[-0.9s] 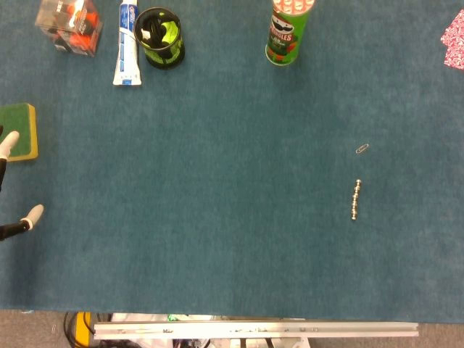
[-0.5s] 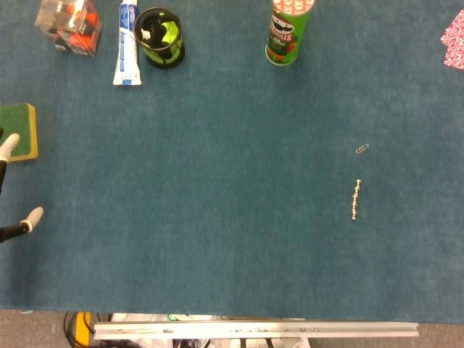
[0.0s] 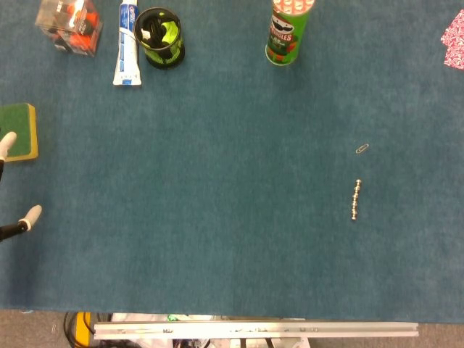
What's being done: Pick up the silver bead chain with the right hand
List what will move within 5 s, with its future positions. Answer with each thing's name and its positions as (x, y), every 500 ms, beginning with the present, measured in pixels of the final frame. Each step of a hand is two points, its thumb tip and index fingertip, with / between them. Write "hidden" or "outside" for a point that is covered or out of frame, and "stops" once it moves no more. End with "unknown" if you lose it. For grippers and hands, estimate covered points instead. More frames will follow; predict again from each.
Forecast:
silver bead chain: (356, 199) (356, 199) (356, 199) (356, 199) (356, 199) (356, 199) (356, 199) (355, 199) (355, 198) (358, 185) (379, 161)
left robot hand: (40, 207)/(14, 133) (42, 208)/(18, 135) (39, 210)/(14, 136) (38, 211)/(12, 138) (38, 212)/(11, 139) (36, 213)/(9, 140) (33, 214)/(5, 142) (31, 214)/(2, 142) (30, 213)/(1, 142) (33, 212)/(4, 140) (41, 210)/(15, 137)
right robot hand: outside outside (411, 206)/(397, 183) (393, 213)/(381, 196) (372, 218)/(363, 208) (363, 217)/(356, 207) (357, 216)/(350, 208) (353, 214)/(349, 208) (352, 213)/(349, 208) (353, 201)/(352, 195) (371, 176)/(372, 169)

